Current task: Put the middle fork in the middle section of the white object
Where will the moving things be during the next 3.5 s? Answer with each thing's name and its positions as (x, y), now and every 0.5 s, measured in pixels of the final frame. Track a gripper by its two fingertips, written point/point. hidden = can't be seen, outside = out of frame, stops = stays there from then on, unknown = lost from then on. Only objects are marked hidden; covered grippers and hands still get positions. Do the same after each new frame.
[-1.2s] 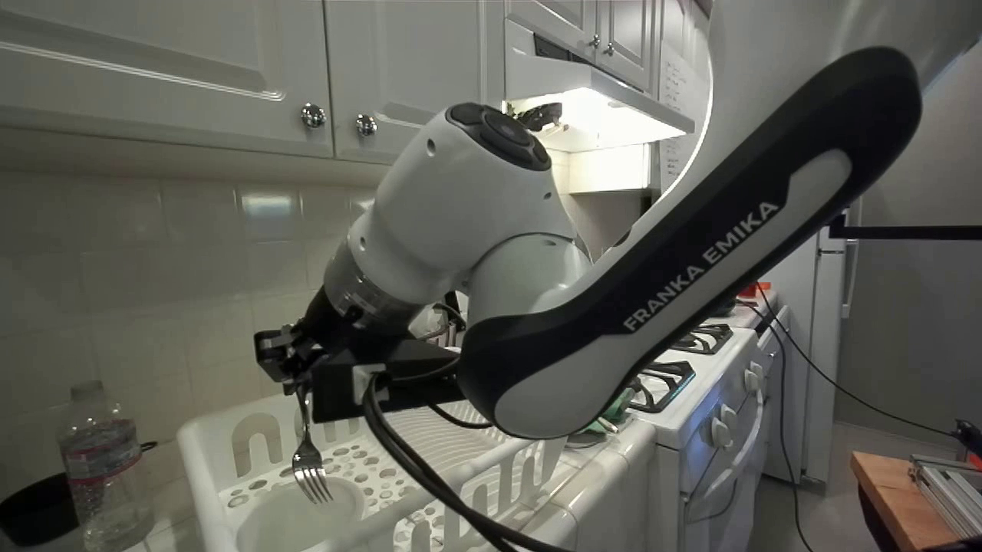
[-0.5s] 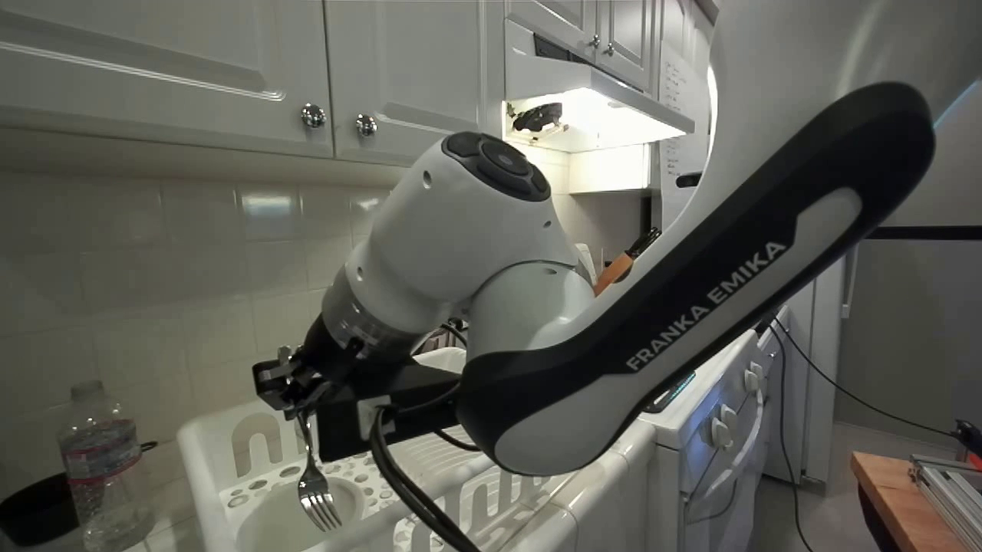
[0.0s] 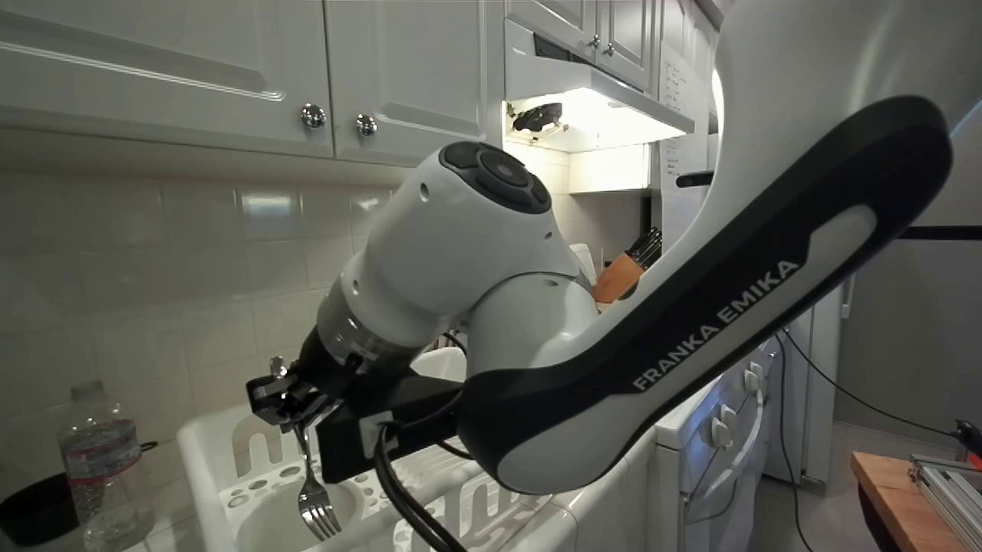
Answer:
silver metal fork: (307, 451) (303, 461) (299, 478) stops
gripper: (298, 419)/(282, 424) (300, 428)/(275, 436) (321, 415)/(252, 438) (332, 402)/(250, 423) (352, 368)/(276, 377) (372, 357)/(299, 367) (400, 337)/(334, 345) (428, 330)/(369, 336)

